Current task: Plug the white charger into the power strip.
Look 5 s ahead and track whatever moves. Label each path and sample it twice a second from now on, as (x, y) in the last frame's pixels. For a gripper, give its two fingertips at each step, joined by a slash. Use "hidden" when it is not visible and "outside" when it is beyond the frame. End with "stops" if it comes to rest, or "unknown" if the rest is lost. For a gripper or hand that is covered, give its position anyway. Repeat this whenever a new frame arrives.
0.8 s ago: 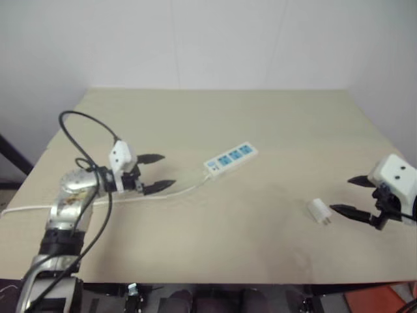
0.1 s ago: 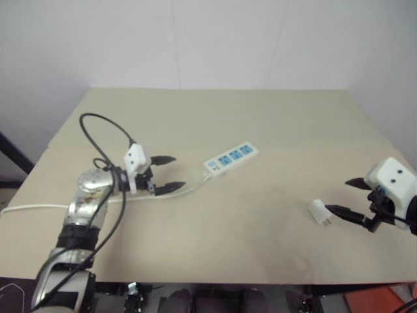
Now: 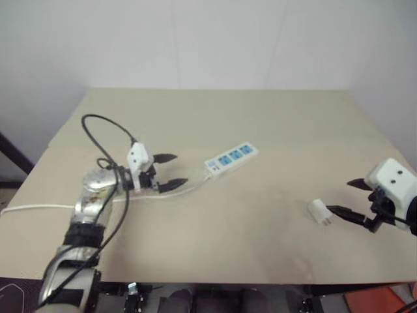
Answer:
white power strip with blue sockets: (231, 160) (231, 160) (230, 160) (230, 162) (233, 172) (238, 189) (240, 197) (240, 198) (238, 202) stops
white charger: (319, 211) (319, 211) (319, 211) (319, 211) (319, 211) (319, 211) (319, 211) (319, 211) (311, 194) (270, 175) (231, 178)
left gripper: (178, 156)/(188, 180) (196, 157)/(209, 177) (208, 158)/(222, 174) (208, 162)/(222, 177) (208, 169)/(221, 187) (211, 181)/(219, 203) (213, 187)/(219, 210) (213, 188)/(220, 212) (212, 190)/(217, 214) stops
right gripper: (346, 183)/(326, 206) (341, 180)/(319, 202) (341, 179)/(317, 200) (343, 180)/(319, 201) (331, 179)/(311, 198) (311, 190)/(303, 200) (306, 196)/(302, 202) (309, 199)/(305, 205) (301, 183)/(296, 189) (262, 163)/(258, 170) (226, 165)/(222, 173)

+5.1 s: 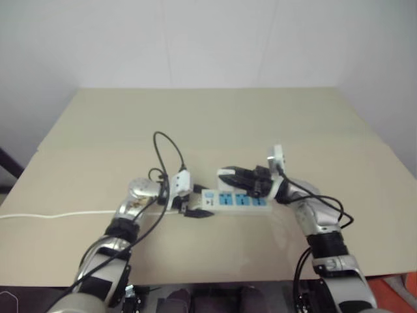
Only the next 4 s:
white charger: (226, 181) (226, 185) (225, 186) (229, 189) (230, 190) stops
right gripper: (221, 168)/(218, 176) (220, 173)/(217, 181) (220, 175)/(217, 184) (224, 177)/(222, 186) (225, 179)/(223, 189) (222, 181)/(220, 190) (221, 181)/(219, 191) (224, 179)/(222, 199) (227, 179)/(225, 202)

